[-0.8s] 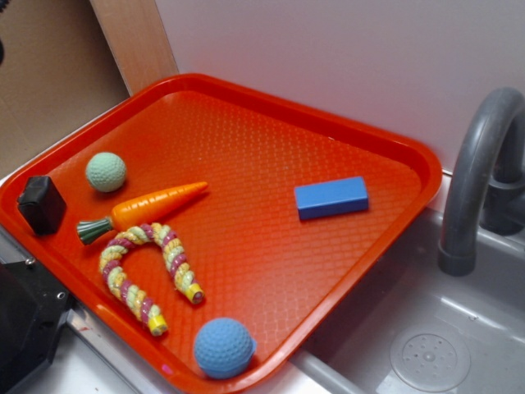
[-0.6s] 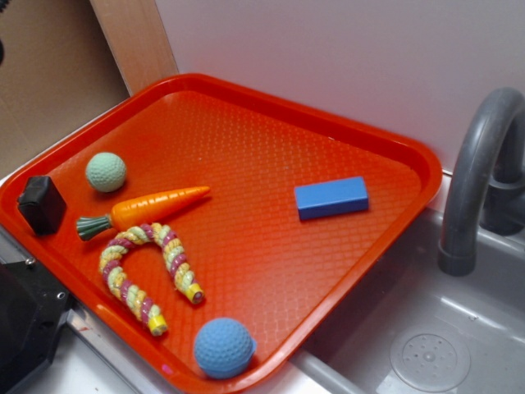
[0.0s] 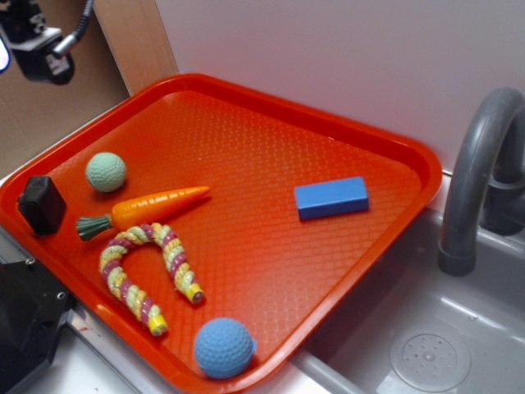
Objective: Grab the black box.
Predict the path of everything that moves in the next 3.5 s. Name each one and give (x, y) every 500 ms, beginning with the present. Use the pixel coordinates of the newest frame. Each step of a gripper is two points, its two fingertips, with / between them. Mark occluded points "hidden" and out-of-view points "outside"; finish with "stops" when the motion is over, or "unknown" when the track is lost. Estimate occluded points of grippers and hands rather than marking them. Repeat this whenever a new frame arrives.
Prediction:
black box: (42, 205) (42, 205) (42, 205) (41, 205) (35, 173) (23, 92) hidden hidden
robot's right gripper: outside/(47, 74) outside/(39, 117) outside/(27, 167) (13, 215)/(64, 215) (29, 207)/(63, 210) (41, 87)/(69, 96) outside outside

